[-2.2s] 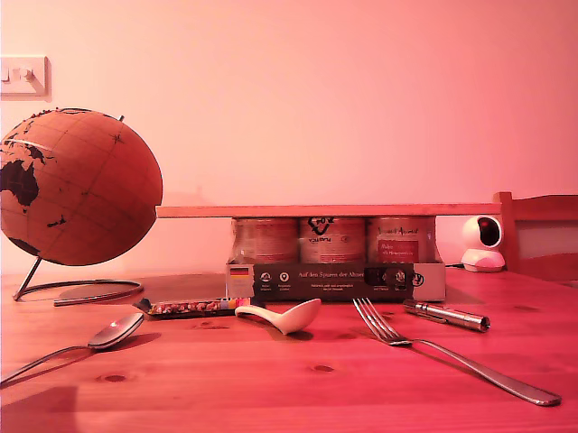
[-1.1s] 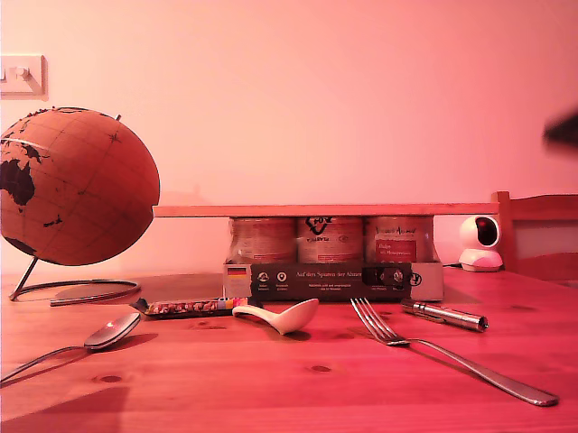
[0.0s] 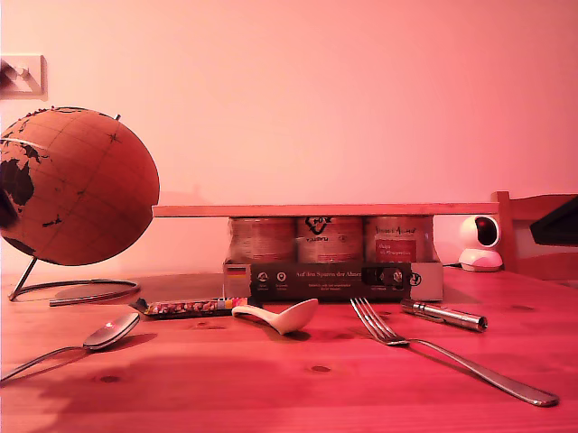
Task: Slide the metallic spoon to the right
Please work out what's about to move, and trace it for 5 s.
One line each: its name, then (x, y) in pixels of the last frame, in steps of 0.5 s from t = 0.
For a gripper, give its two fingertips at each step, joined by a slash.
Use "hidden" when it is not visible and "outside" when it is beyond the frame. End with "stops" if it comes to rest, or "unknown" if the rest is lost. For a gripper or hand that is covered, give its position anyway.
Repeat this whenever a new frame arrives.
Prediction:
metal spoon: (70, 349) (70, 349) (70, 349) (72, 350) (75, 354) (78, 357) (91, 361) (119, 367) (148, 373) (134, 373) (134, 373)
left gripper: (5, 227)/(13, 224) (27, 300)/(37, 296) (37, 349)/(57, 345) (44, 346)/(70, 343) (53, 354)/(74, 351) (63, 362)/(77, 360) (84, 369)/(96, 367) (122, 373)/(136, 372) (160, 378)/(176, 376) (158, 321)/(177, 318) (144, 358)/(167, 363)
right gripper: (536, 242)/(529, 226) (536, 242)/(529, 226) (535, 241)/(529, 225) (533, 236)/(527, 219) (530, 225)/(524, 209) (526, 215)/(521, 198) (524, 208)/(519, 191) stops

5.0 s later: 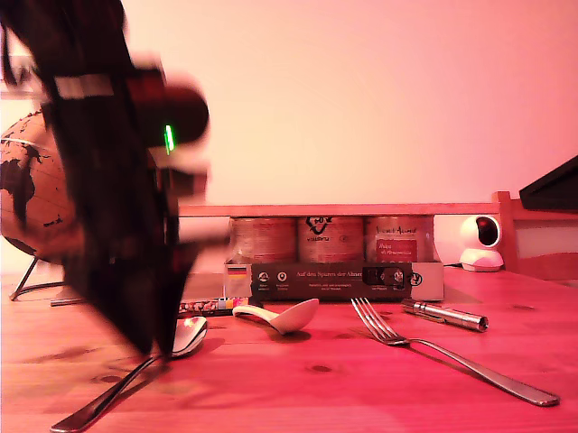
metal spoon: (134, 373) (165, 374) (199, 376) (207, 376) (207, 376) (207, 376) (209, 377) (220, 379) (269, 365) (299, 356) (293, 364)
left gripper: (144, 358)/(167, 363) (182, 362)/(196, 364) (239, 368)/(248, 367) (270, 361)/(281, 359) (269, 347)/(284, 346) (214, 356)/(245, 358) (217, 359)/(245, 361) (233, 374)/(246, 378) (282, 357)/(292, 360) (314, 347)/(322, 349) (310, 351)/(321, 351)
right gripper: (524, 208)/(519, 191) (524, 208)/(519, 191) (524, 208)/(519, 191) (524, 208)/(519, 191) (524, 208)/(519, 191) (523, 210)/(518, 193) (519, 217)/(514, 202) (523, 230)/(518, 213) stops

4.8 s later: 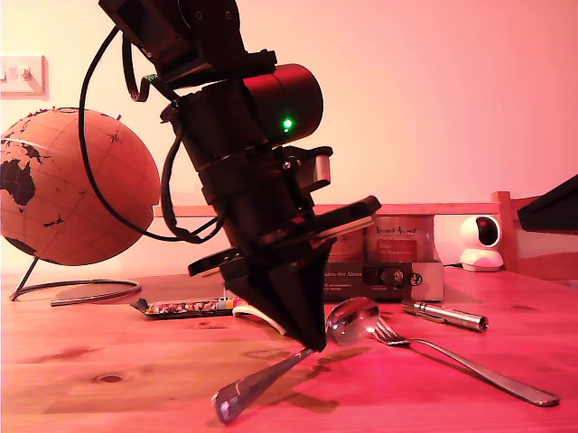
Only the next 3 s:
metal spoon: (296, 358) (287, 373) stops
left gripper: (312, 349)/(321, 351) (307, 354)/(322, 351) (292, 223)/(300, 221) (248, 193)/(256, 190) (121, 160)/(128, 156) (27, 150)/(33, 145) outside
right gripper: (522, 228)/(517, 211) (522, 227)/(517, 210) (526, 221)/(521, 204) (544, 206)/(540, 190) (569, 206)/(564, 192) outside outside

